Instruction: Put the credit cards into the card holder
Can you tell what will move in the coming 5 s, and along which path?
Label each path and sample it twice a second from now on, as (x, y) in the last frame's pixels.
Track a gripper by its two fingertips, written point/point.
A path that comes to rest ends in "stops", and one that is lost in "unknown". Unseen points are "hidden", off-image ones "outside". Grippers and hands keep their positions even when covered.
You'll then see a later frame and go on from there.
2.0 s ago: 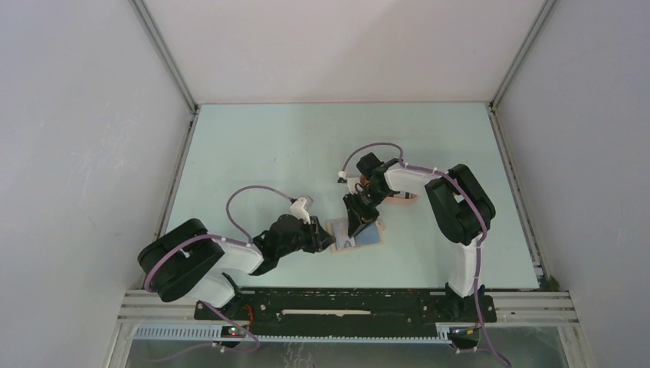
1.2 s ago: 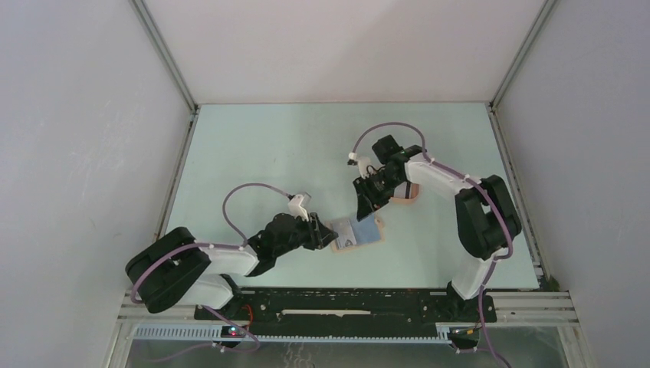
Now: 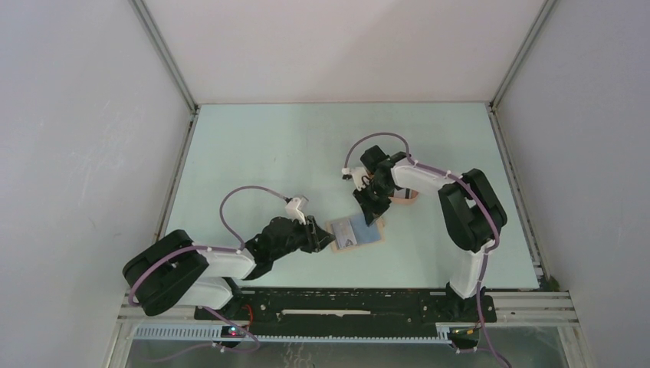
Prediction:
robot's left gripper: (327, 235)/(334, 236) (319, 221)/(327, 224) (297, 210)/(315, 217) (308, 233)/(323, 231) (312, 239)/(326, 236) (318, 240)/(330, 237) (324, 238)/(336, 232) (326, 237)/(338, 232) (331, 237)/(340, 232) (341, 232)/(346, 229) (348, 229)/(353, 226)
robot's right gripper: (369, 224)/(369, 223) (364, 205)/(365, 204) (365, 204)/(372, 192) (352, 236)/(357, 232) (349, 236)/(354, 233) (349, 235)/(352, 233) (356, 234)/(356, 234) (356, 234)/(356, 234) (357, 234)/(357, 234) (357, 235)/(357, 235) (360, 225)/(361, 225)

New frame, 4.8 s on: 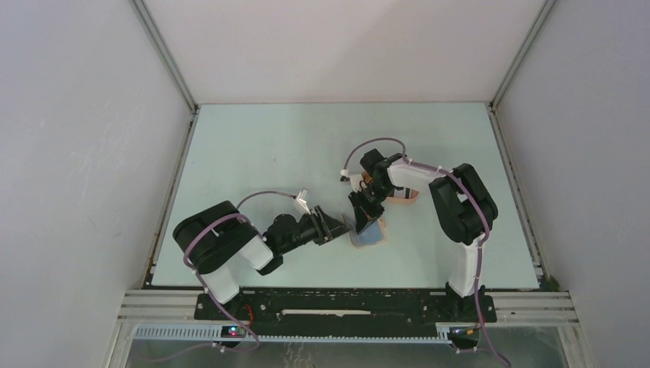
tan card holder with blue sleeves: (365, 230) (371, 227) (378, 226) stops
robot's left gripper: (347, 229)/(352, 226) (350, 228)/(356, 225) (358, 221)/(366, 219) (381, 221)/(390, 221) (384, 220)/(388, 220) (381, 223)/(384, 224) stops
robot's right gripper: (359, 231)/(359, 231) (367, 215)/(367, 215) (384, 204)/(386, 203) (390, 200)/(395, 198) (398, 192)/(403, 187) (386, 221)/(388, 213) (392, 227)/(396, 217) (393, 226)/(397, 214) (398, 213)/(404, 204) (388, 214)/(396, 207) (387, 224)/(396, 215)

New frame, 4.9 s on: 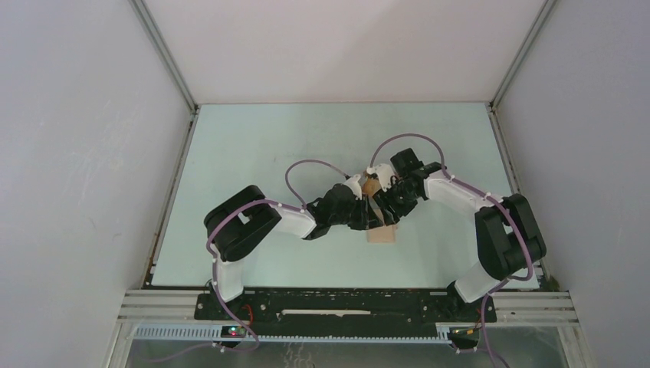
robot's right gripper: (386, 224)/(396, 215) (392, 220)/(398, 214) (397, 218)/(401, 215) (402, 218)/(402, 218) (399, 218)/(399, 218) (384, 215)/(384, 215) (383, 220)/(383, 220) stops

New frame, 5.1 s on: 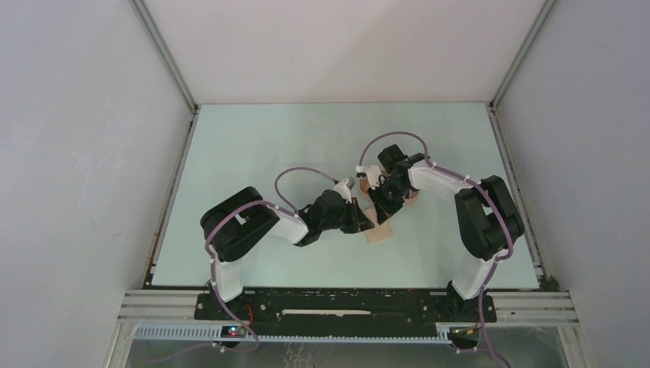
robot's left gripper: (373, 225)/(373, 225) (374, 225)/(374, 225) (374, 225)/(374, 225) (374, 225)/(374, 225) (373, 225)/(373, 225) (372, 225)/(372, 225) (372, 225)/(372, 225) (372, 225)/(372, 225) (366, 224)/(368, 224) (346, 209)/(354, 211) (296, 189)/(320, 198)
robot's right gripper: (379, 223)/(379, 223) (380, 218)/(380, 218) (379, 220)/(379, 220) (379, 220)/(379, 220) (377, 222)/(377, 222) (377, 222)/(377, 222) (377, 222)/(377, 222) (377, 223)/(377, 223) (376, 226)/(382, 220) (393, 201)/(400, 193) (425, 181)/(445, 164)

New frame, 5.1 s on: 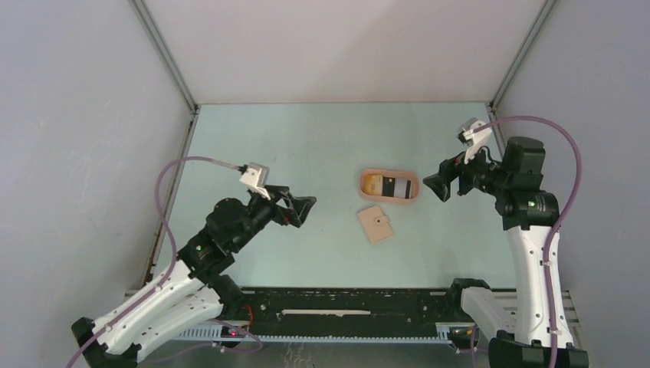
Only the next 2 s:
robot's left gripper: (290, 188)/(314, 197) (263, 172)/(287, 178) (259, 176)/(284, 182) stops
robot's right gripper: (425, 179)/(447, 162) (428, 162)/(450, 146) (430, 154)/(452, 144) stops

